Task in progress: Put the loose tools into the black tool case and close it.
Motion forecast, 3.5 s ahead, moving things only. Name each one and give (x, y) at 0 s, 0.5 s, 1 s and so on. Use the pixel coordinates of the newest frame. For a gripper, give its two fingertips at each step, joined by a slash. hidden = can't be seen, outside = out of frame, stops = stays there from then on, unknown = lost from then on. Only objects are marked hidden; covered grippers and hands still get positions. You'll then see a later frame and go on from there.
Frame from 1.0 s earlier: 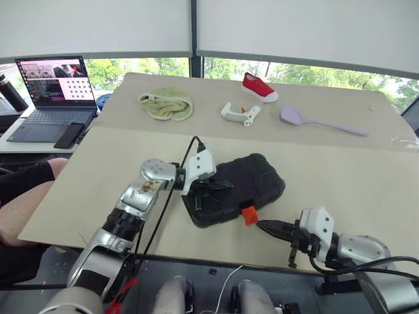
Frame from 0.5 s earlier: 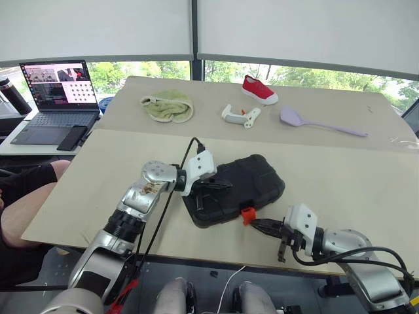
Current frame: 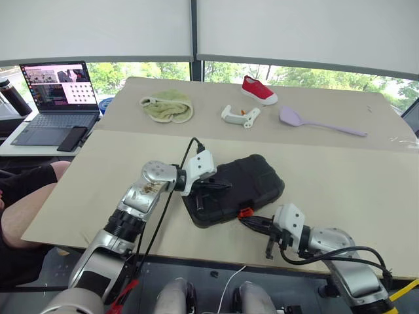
orange tool case latch: (246, 213) (246, 214) (245, 213) (245, 212) (244, 212) (242, 210) (240, 208) (241, 207)
left gripper: (232, 186)/(231, 184) (232, 186)/(231, 184) (231, 186)/(231, 184) (231, 186)/(230, 184) (229, 187)/(228, 185) (221, 190)/(219, 185) (212, 193)/(210, 185) (187, 197)/(178, 180)
right gripper: (239, 220)/(240, 218) (246, 226)/(247, 224) (244, 223)/(246, 221) (243, 220)/(245, 218) (247, 217)/(248, 215) (253, 213)/(256, 209) (259, 208)/(263, 203) (277, 206)/(284, 196)

